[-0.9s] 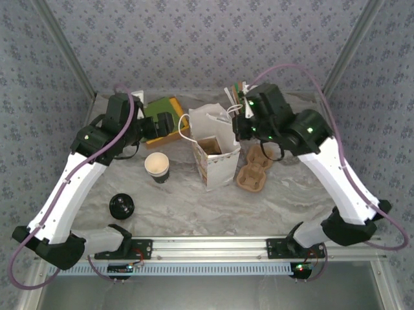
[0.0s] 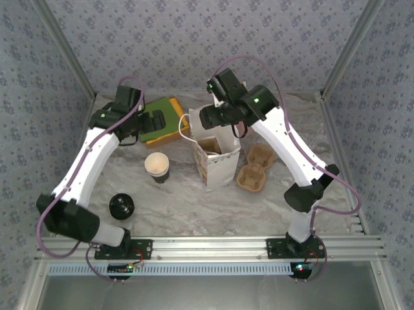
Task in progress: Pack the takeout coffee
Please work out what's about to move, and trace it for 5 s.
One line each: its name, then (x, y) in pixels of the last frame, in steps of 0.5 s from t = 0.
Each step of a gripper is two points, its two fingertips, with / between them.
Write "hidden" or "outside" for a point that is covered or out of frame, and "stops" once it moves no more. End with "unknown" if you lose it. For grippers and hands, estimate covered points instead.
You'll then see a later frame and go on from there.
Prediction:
green napkin: (156, 119) (156, 119) (156, 119) (157, 119) (157, 119) (157, 119) (157, 119) (157, 116) (157, 114) (160, 107) (167, 90)
robot's left gripper: (135, 128)/(159, 122) (143, 123)/(161, 118) (151, 121)/(166, 117) (153, 124)/(165, 121) (155, 124)/(160, 123) (152, 119)/(159, 117) (150, 127)/(161, 125) (154, 125)/(155, 124) (152, 120)/(152, 120) (152, 120)/(152, 120) (150, 115)/(150, 115)
robot's right gripper: (207, 120)/(225, 115) (215, 111)/(242, 105) (224, 115)/(252, 112) (226, 115)/(253, 111) (227, 115)/(254, 112) stops

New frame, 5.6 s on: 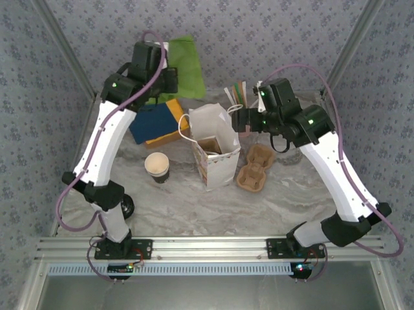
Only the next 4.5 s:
green napkin: (177, 70) (207, 93) (207, 91) (202, 100) (208, 121) (211, 135) stops
robot's left gripper: (169, 77)/(169, 77) (203, 98)/(203, 98) (197, 99)/(197, 99) (196, 108)/(196, 108) (196, 112)/(208, 120) (192, 105)/(215, 118) (146, 106)/(176, 110) (95, 144)/(123, 135) (101, 166)/(124, 157) (112, 154)/(134, 149)
robot's right gripper: (238, 120)/(266, 118) (255, 126)/(284, 126) (259, 128)/(287, 130) (259, 128)/(287, 130) (259, 128)/(287, 130) (257, 128)/(285, 130) (263, 133)/(290, 138) (274, 150)/(298, 156) (281, 149)/(303, 154) (280, 145)/(303, 148)

